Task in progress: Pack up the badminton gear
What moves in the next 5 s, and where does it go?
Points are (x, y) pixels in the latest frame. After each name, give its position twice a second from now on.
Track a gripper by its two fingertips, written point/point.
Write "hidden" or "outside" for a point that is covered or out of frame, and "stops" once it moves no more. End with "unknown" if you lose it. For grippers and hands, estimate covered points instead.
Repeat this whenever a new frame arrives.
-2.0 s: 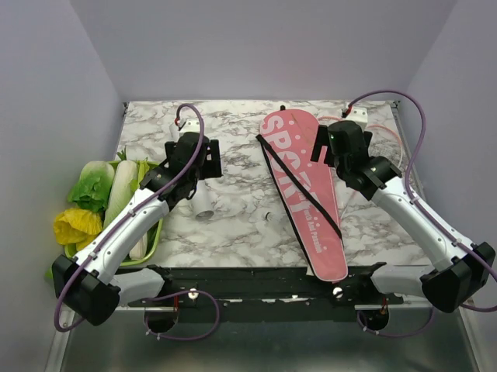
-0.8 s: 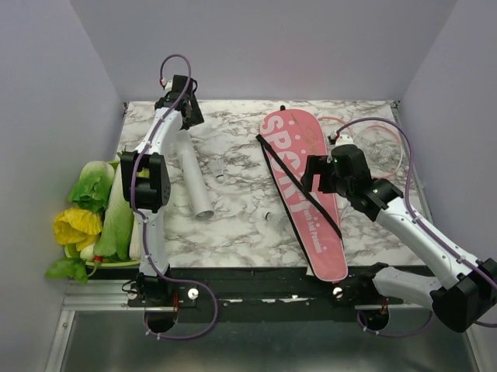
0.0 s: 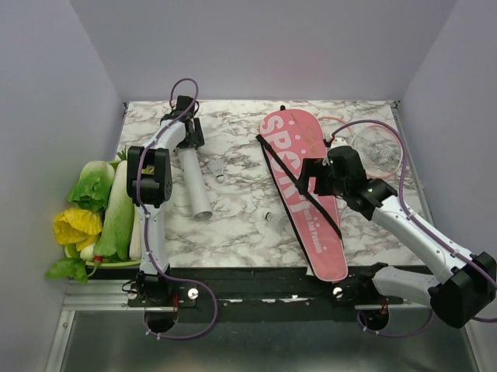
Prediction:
white shuttlecock tube: (193, 174) (192, 177) (190, 183) (208, 204) (218, 228) (224, 235) stops
clear tube lid: hidden hidden hidden (256, 160) (269, 197) (279, 209) (279, 208) (278, 206) (278, 206) (280, 206) (286, 205)
robot's left gripper: (175, 150)/(195, 147) (177, 150)/(193, 147) (185, 137)/(202, 137) (231, 169)/(245, 182) (248, 202)/(256, 219) (256, 214)/(261, 234) (257, 212)/(262, 232) (257, 211)/(262, 231) (256, 211)/(262, 231) (260, 211)/(265, 231) (262, 211)/(267, 232)
robot's right gripper: (297, 184)/(321, 182) (296, 184)/(320, 183) (299, 177)/(323, 175) (311, 183)/(335, 177) (301, 202)/(316, 190) (290, 201)/(294, 195) (283, 209)/(286, 205) (278, 214)/(280, 209) (276, 213)/(276, 212) (278, 213)/(278, 213) (283, 215)/(283, 215)

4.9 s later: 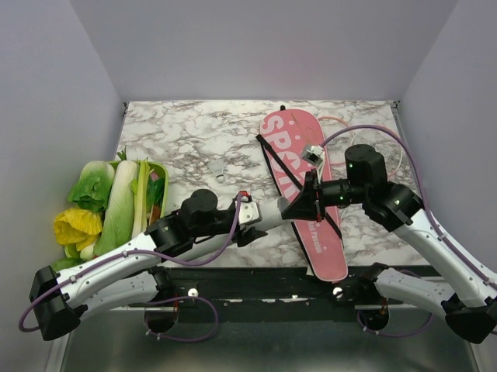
clear tube lid: (283, 208) (297, 191) hidden hidden hidden (308, 177) stops
robot's left gripper: (262, 211)/(268, 232) (260, 213)/(265, 233) (258, 211)/(264, 231) (255, 208)/(262, 227) (253, 206)/(261, 225) (252, 206)/(260, 225) (245, 202)/(255, 221) stops
robot's right gripper: (282, 215)/(282, 215) (293, 198)/(293, 198) (338, 180)/(338, 180) (317, 170)/(317, 170) (311, 174)/(311, 174) (307, 170)/(316, 172) (282, 193)/(295, 191) (280, 216)/(292, 221) (277, 214)/(287, 221) (273, 214)/(282, 221) (279, 214)/(279, 214)

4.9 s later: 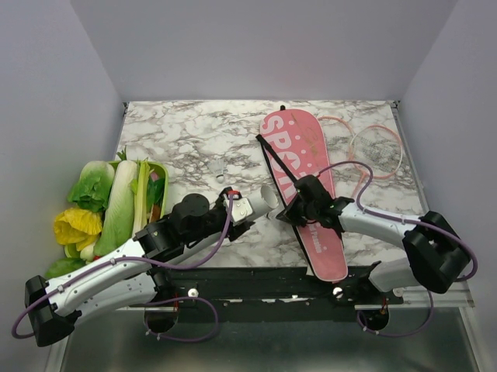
white shuttlecock tube: (219, 228) (218, 228) (218, 229) (220, 229) (221, 231) (221, 232) (220, 232) (217, 229) (204, 217) (191, 207) (187, 205)
white shuttlecock: (276, 215) (278, 197) (295, 188) (290, 208) (280, 207) hidden hidden hidden hidden hidden hidden
robot's left gripper: (246, 202)/(255, 222) (246, 203)/(255, 222) (248, 205)/(255, 225) (249, 206)/(256, 227) (251, 209)/(257, 230) (252, 210)/(258, 231) (252, 212)/(258, 233) (249, 205)/(257, 226) (223, 183)/(237, 198) (191, 168)/(211, 175) (188, 167)/(208, 174)
robot's right gripper: (278, 216)/(278, 216) (274, 195)/(274, 195) (301, 193)/(301, 193) (299, 211)/(299, 211) (283, 209)/(283, 209) (267, 214)/(267, 214) (260, 219)/(263, 216) (281, 173)/(292, 165) (271, 133)/(285, 132) (226, 132)/(240, 131) (215, 149)/(225, 149)

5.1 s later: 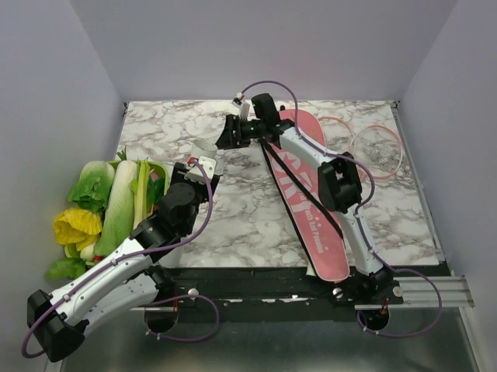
white shuttlecock tube: (187, 205) (187, 205) (186, 205) (186, 205) (185, 205) (192, 205) (209, 218) (218, 225) (218, 227) stops
white shuttlecock: (218, 170) (218, 170) (221, 171) (226, 176) (228, 179) (247, 176) (271, 169) (276, 179) hidden hidden hidden
robot's left gripper: (188, 167)/(208, 174) (187, 168)/(208, 174) (187, 167)/(207, 174) (186, 167)/(207, 174) (185, 167)/(206, 173) (198, 169)/(217, 178) (236, 186)/(248, 202) (247, 196)/(257, 215) (249, 199)/(258, 219) (249, 204)/(257, 224) (250, 203)/(258, 223)
robot's right gripper: (213, 149)/(223, 150) (203, 155)/(212, 157) (209, 165)/(219, 167) (217, 170)/(227, 169) (227, 177)/(227, 177) (243, 173)/(243, 173) (274, 160)/(274, 160) (277, 178)/(277, 178) (263, 198)/(263, 198) (249, 207)/(250, 206) (266, 190)/(275, 181)

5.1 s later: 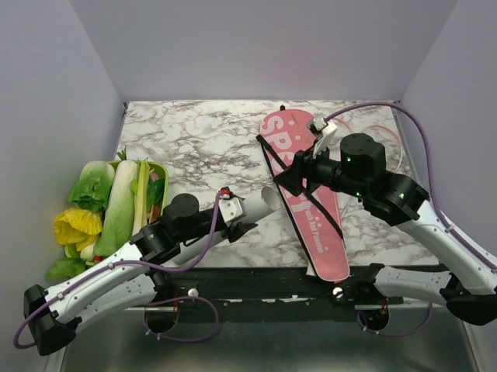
clear tube lid: hidden (308, 177) (308, 177) (308, 177) (308, 177) (312, 168) (297, 172) (282, 199) (278, 204) stops
robot's left gripper: (250, 203)/(258, 223) (248, 200)/(257, 220) (246, 198)/(256, 218) (246, 198)/(256, 217) (246, 198)/(256, 217) (248, 199)/(257, 219) (255, 206)/(262, 226) (257, 209)/(263, 229) stops
robot's right gripper: (274, 177)/(286, 169) (302, 160)/(317, 158) (305, 168)/(315, 168) (307, 173)/(313, 173) (311, 173)/(311, 173) (310, 160)/(310, 160) (296, 176)/(296, 176) (281, 210)/(281, 210) (279, 207)/(279, 207) (276, 211)/(276, 211) (273, 213)/(273, 213)

